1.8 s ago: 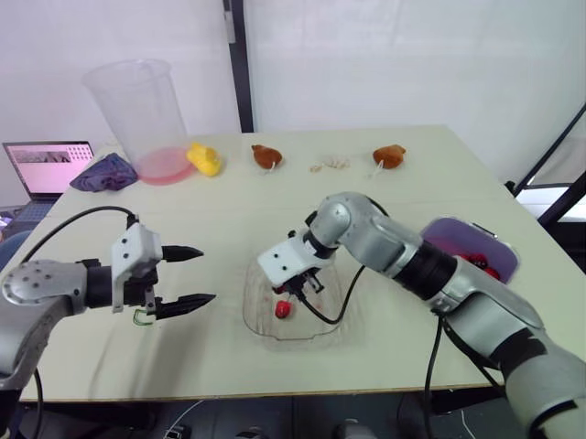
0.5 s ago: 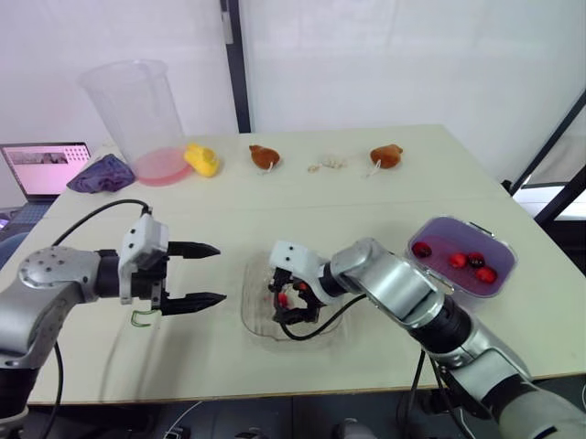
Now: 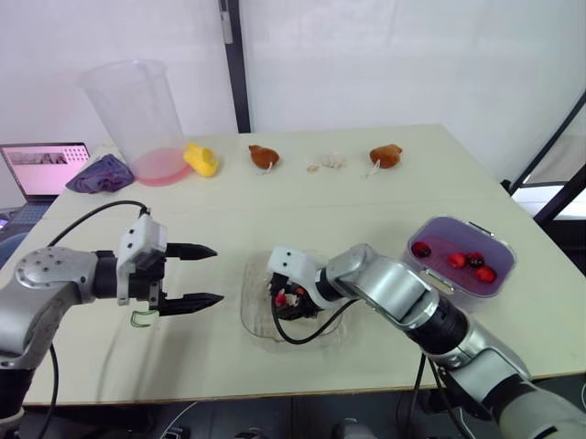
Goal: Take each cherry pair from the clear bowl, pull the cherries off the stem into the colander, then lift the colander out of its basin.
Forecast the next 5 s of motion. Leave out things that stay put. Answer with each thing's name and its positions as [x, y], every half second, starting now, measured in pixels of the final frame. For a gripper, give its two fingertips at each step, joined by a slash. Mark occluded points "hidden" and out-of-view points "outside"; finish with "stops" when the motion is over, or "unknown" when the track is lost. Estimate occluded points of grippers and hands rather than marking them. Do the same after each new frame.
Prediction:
red cherry: [280, 302] [282, 301] [299, 265] [288, 248] [280, 250] [281, 252] [278, 252] [289, 248] [299, 246] [302, 245] [308, 249]
red cherry: [276, 287] [276, 289] [281, 250] [270, 244] [262, 247] [260, 248] [259, 248] [270, 242] [279, 240] stops
green forked cherry stem: hidden hidden [293, 239] [276, 226] [271, 233] [268, 235] [266, 234] [276, 229] [285, 226] stops
left gripper: [218, 253]/[224, 297] [217, 253]/[224, 296] [227, 220]/[240, 251] [258, 200]/[274, 215] [277, 220]/[284, 230] [277, 222]/[279, 226] [275, 224]/[277, 228] [284, 218]/[286, 221] [293, 214]/[295, 217] stops
right gripper: [273, 292]/[276, 314] [276, 293]/[277, 306] [293, 259]/[295, 272] [281, 243]/[284, 251] [273, 244]/[275, 253] [277, 246]/[277, 255] [280, 241]/[292, 263] [304, 224]/[299, 254] [307, 223]/[294, 252] [297, 233]/[289, 250] [300, 241]/[295, 254]

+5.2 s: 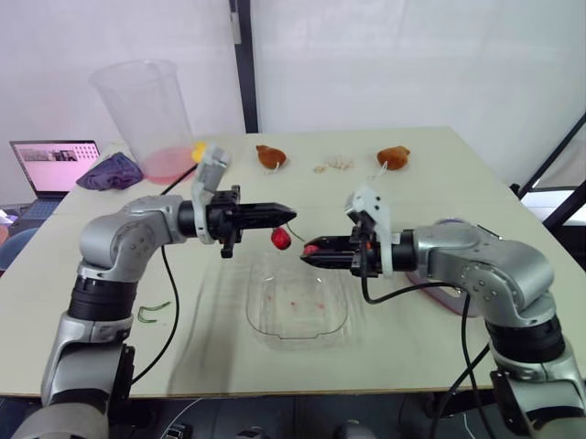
red cherry: [312, 252] [425, 245] [466, 257] [466, 265] [466, 265] [466, 264] [466, 264] [464, 264] [466, 265] [467, 265] [472, 267]
red cherry: [281, 239] [284, 240] [287, 237] [302, 235] [309, 236] [314, 242] [351, 245] [462, 236] [445, 259] [449, 257] [454, 258]
green forked cherry stem: [290, 229] [294, 230] [296, 227] [310, 224] [318, 224] [316, 225] [312, 225] [305, 227] [290, 232] [225, 242] [184, 285]
left gripper: [296, 212]/[297, 215] [296, 214]/[297, 217] [297, 209]/[299, 212] [312, 204]/[314, 207] [320, 206]/[322, 209] [319, 206]/[321, 209] [316, 205]/[318, 208] [308, 208]/[310, 211] [292, 214]/[294, 216] [223, 225]/[225, 228] [180, 269]/[181, 272]
right gripper: [304, 244]/[299, 258] [420, 237]/[411, 249] [475, 230]/[456, 250] [373, 220]/[358, 252] [307, 221]/[297, 251] [310, 232]/[300, 254] [349, 240]/[340, 255] [466, 227]/[453, 243] [453, 227]/[438, 257] [377, 207]/[382, 247] [352, 202]/[358, 241]

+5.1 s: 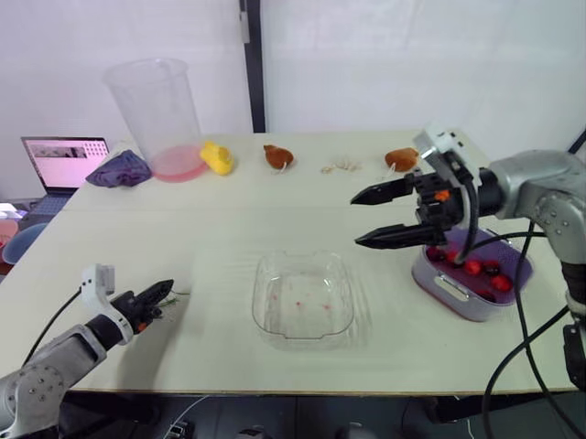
red cherry: [472, 267] [472, 267] [471, 267] [469, 266] [465, 264] [468, 265] hidden hidden hidden [492, 222] [486, 238]
red cherry: [455, 258] [454, 259] [453, 259] [451, 259] [447, 258] [451, 259] [454, 261] [461, 247] [469, 233] [476, 219] [469, 229]
purple colander: [472, 269] [471, 269] [470, 268] [469, 267] [465, 266] [468, 267] [471, 269] [481, 254] [491, 238] [502, 223] [486, 235]
left gripper: [172, 280]/[174, 283] [139, 238]/[142, 241] [194, 229]/[193, 253] [242, 221]/[238, 262] [259, 217]/[256, 256] [260, 218]/[270, 257] [257, 217]/[271, 255] [267, 215]/[280, 253] [277, 213]/[288, 250] [287, 210]/[297, 248] [291, 209]/[299, 246]
right gripper: [350, 202]/[354, 241] [356, 201]/[360, 239] [462, 247]/[449, 278] [554, 286]/[529, 314] [566, 293]/[546, 329] [478, 279]/[458, 302] [448, 285]/[435, 300] [456, 273]/[444, 287] [464, 260]/[453, 274] [472, 248]/[462, 262] [461, 254]/[450, 265]

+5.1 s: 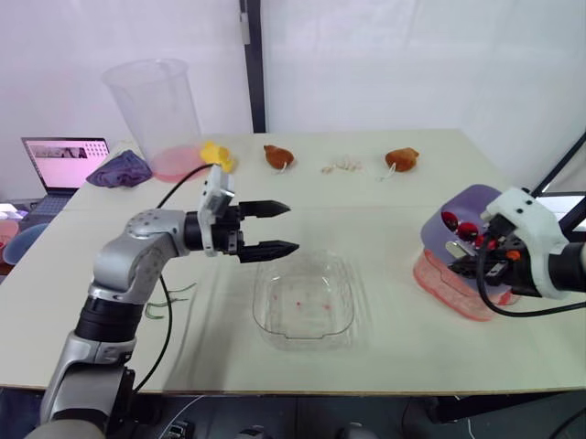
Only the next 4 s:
red cherry: [485, 241] [506, 245] [505, 245] [495, 236] [466, 192] [357, 218] [361, 219] [365, 221] [367, 222]
red cherry: [468, 231] [488, 238] [486, 237] [477, 226] [447, 182] [341, 217] [344, 219] [348, 222] [350, 223]
purple colander: [483, 238] [499, 241] [497, 240] [489, 228] [460, 180] [353, 214] [356, 216] [360, 218] [362, 219]
left gripper: [291, 209]/[299, 246] [293, 209]/[301, 246] [291, 209]/[301, 246] [283, 213]/[294, 250] [260, 212]/[277, 244] [210, 223]/[239, 249] [211, 221]/[237, 247] stops
right gripper: [459, 255]/[448, 266] [475, 259]/[465, 270] [476, 260]/[465, 271] [469, 251]/[459, 262] [446, 213]/[435, 225] [355, 235]/[351, 247] [426, 231]/[409, 249] [497, 227]/[468, 250] [539, 225]/[504, 252]

